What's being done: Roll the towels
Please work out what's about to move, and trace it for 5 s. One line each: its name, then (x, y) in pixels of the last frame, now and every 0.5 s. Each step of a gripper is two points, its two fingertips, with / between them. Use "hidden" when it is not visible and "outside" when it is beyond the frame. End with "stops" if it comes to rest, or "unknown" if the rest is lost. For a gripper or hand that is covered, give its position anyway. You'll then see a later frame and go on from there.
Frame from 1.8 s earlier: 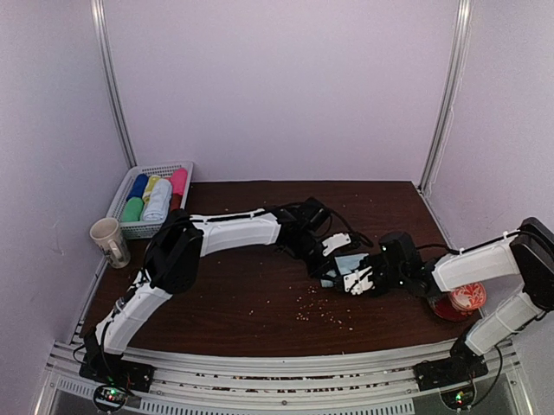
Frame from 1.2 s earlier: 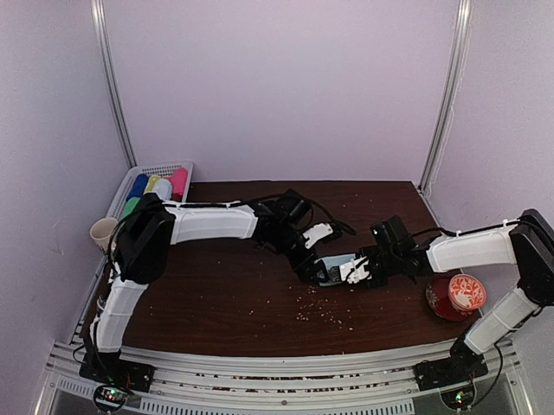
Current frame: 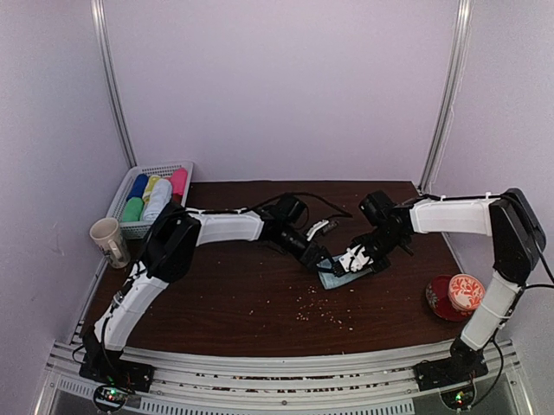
light blue towel: (345, 271) (346, 272) (347, 271) (347, 269) (319, 237) (229, 194) (142, 157) (133, 195) (135, 199) stops
robot's left gripper: (329, 266)/(338, 273) (334, 270)/(340, 275) (336, 271)/(340, 274) (336, 271)/(337, 272) (307, 236)/(309, 237) (218, 168)/(220, 169) (141, 162)/(143, 162) (132, 188)/(135, 189) (137, 201)/(139, 202) (138, 209)/(141, 209) (142, 208)/(144, 207)
robot's right gripper: (352, 271)/(351, 269) (351, 270)/(350, 267) (351, 268)/(350, 265) (356, 267)/(349, 252) (373, 240)/(371, 202) (365, 245)/(370, 210) (361, 243)/(370, 210) (359, 248)/(368, 215) (357, 251)/(365, 218) stops

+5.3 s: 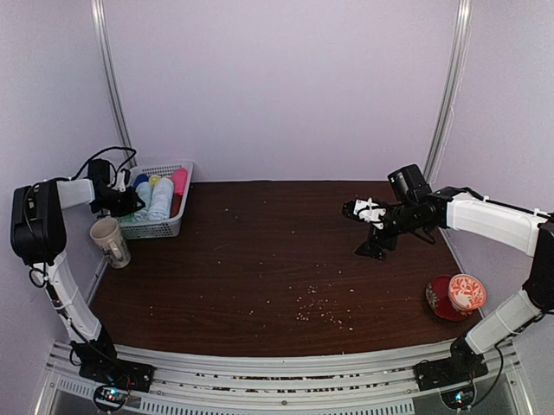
robot's left gripper: (142, 207)/(145, 205) (130, 205)/(146, 197) (130, 193)/(143, 187) (140, 198)/(155, 195) (135, 201)/(149, 198) (143, 204)/(146, 204) (148, 203)/(149, 203) (147, 206)/(151, 203) (134, 203)/(143, 199) (134, 202)/(140, 201) (135, 206)/(146, 205)

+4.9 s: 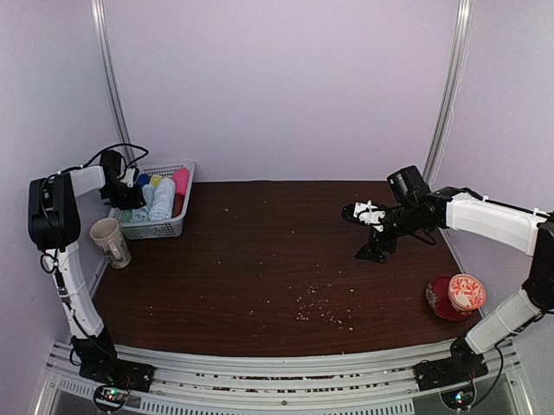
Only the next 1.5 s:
robot's left gripper: (138, 207)/(145, 206) (125, 191)/(145, 189) (145, 172)/(173, 175) (144, 229)/(172, 241)
robot's right gripper: (355, 256)/(361, 224) (355, 256)/(361, 224) (380, 209)/(405, 190) (414, 209)/(446, 197)

